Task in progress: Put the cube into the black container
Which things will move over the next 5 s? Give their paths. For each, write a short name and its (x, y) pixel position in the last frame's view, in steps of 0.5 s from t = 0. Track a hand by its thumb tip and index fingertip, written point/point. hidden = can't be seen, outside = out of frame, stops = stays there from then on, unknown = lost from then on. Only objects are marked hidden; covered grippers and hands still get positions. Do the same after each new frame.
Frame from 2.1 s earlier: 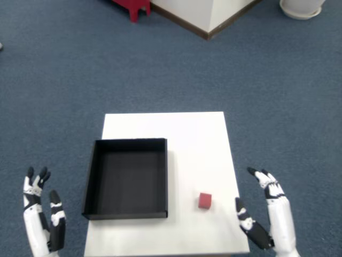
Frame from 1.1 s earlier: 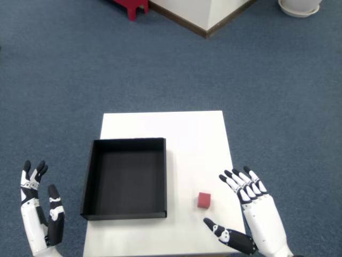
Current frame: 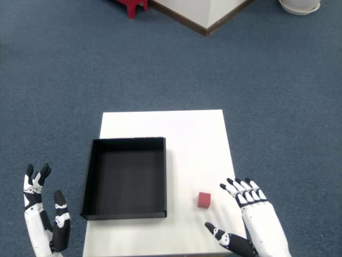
hand on the left: (57, 191)/(30, 165) (56, 193)/(30, 167) (57, 194)/(30, 168) (58, 193)/(30, 167) (59, 192)/(31, 165) (61, 190)/(32, 162) (62, 191)/(31, 162) (60, 197)/(28, 169) (58, 199)/(26, 171) (59, 199)/(27, 172) (63, 195)/(31, 168)
hand on the right: (206, 224)/(221, 185) (204, 216)/(219, 178) (202, 212)/(217, 178) (199, 209)/(213, 177) (196, 209)/(209, 179) (192, 211)/(205, 182) (191, 214)/(203, 186) (193, 217)/(204, 188) (195, 218)/(206, 190) (199, 218)/(211, 193) (199, 210)/(211, 186)

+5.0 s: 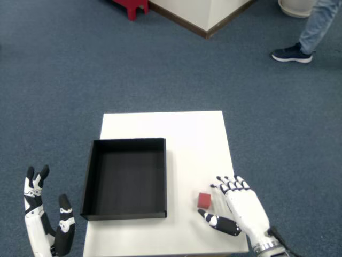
red cube: (204, 200) (204, 200) (204, 200) (204, 200) (204, 200) (204, 201) (204, 205) (205, 206) (206, 207) (193, 193) (183, 186)
hand on the left: (63, 195)/(31, 168) (65, 195)/(34, 167) (69, 195)/(37, 166) (71, 195)/(38, 166) (72, 196)/(38, 166) (72, 196)/(38, 165) (71, 199)/(38, 168) (70, 202)/(36, 171) (69, 202)/(35, 171) (60, 202)/(24, 171) (61, 204)/(26, 173)
hand on the right: (199, 210)/(211, 186) (199, 210)/(211, 186) (200, 210)/(211, 186) (198, 212)/(209, 189) (195, 213)/(205, 190) (195, 213)/(204, 192) (200, 213)/(208, 198) (201, 214)/(210, 199) (201, 214)/(211, 200) (188, 200)/(196, 184) (176, 195)/(184, 176)

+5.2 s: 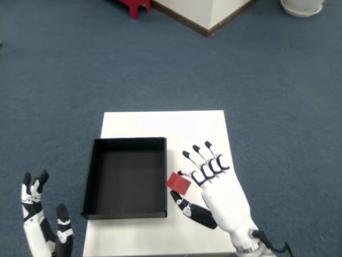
red cube: (178, 184) (159, 181) (138, 179) (129, 181) (123, 167) (109, 156) (105, 154) stops
hand on the left: (61, 205)/(27, 173) (70, 208)/(33, 180) (76, 210)/(38, 185) (80, 213)/(41, 189) (82, 215)/(43, 191) (67, 213)/(31, 188) (61, 211)/(24, 186) (62, 207)/(27, 182) (65, 202)/(32, 178) (67, 198)/(36, 174) (69, 196)/(38, 172)
hand on the right: (172, 192)/(179, 173) (154, 190)/(159, 171) (133, 188)/(138, 168) (126, 191)/(130, 171) (122, 188)/(125, 162) (119, 185)/(124, 157) (167, 190)/(177, 164) (220, 204)/(226, 169) (272, 219)/(271, 174) (302, 225)/(296, 174) (302, 218)/(294, 169)

